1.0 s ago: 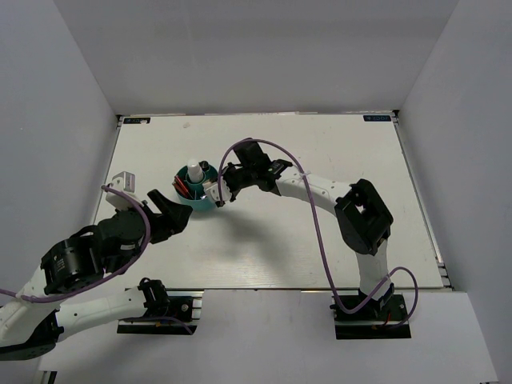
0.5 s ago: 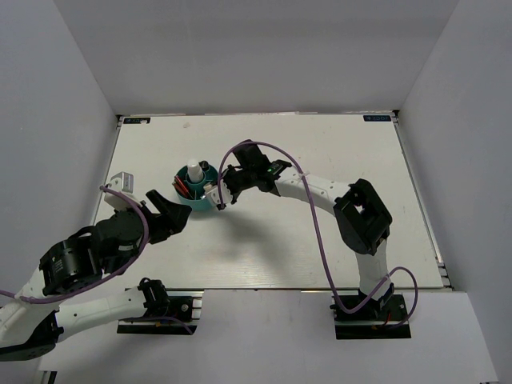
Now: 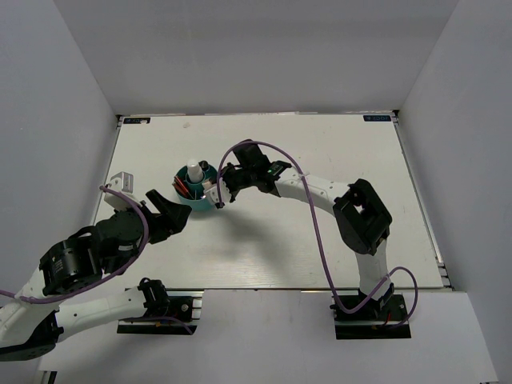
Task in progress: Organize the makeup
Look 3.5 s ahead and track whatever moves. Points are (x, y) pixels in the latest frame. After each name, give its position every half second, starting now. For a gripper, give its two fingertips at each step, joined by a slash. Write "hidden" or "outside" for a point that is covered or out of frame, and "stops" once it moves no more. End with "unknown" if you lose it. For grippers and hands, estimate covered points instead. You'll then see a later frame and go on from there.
robot's left gripper: (169, 214)/(190, 206) (169, 214)/(190, 206) (170, 214)/(190, 206) (170, 213)/(191, 206) (170, 213)/(191, 205) (170, 213)/(192, 205) (187, 215)/(212, 208) (214, 219)/(239, 214)
robot's right gripper: (212, 184)/(209, 180) (212, 185)/(210, 181) (214, 187)/(211, 183) (216, 190)/(211, 182) (217, 192)/(210, 181) (229, 194)/(220, 171) (267, 172)/(274, 145) (303, 180)/(323, 160)

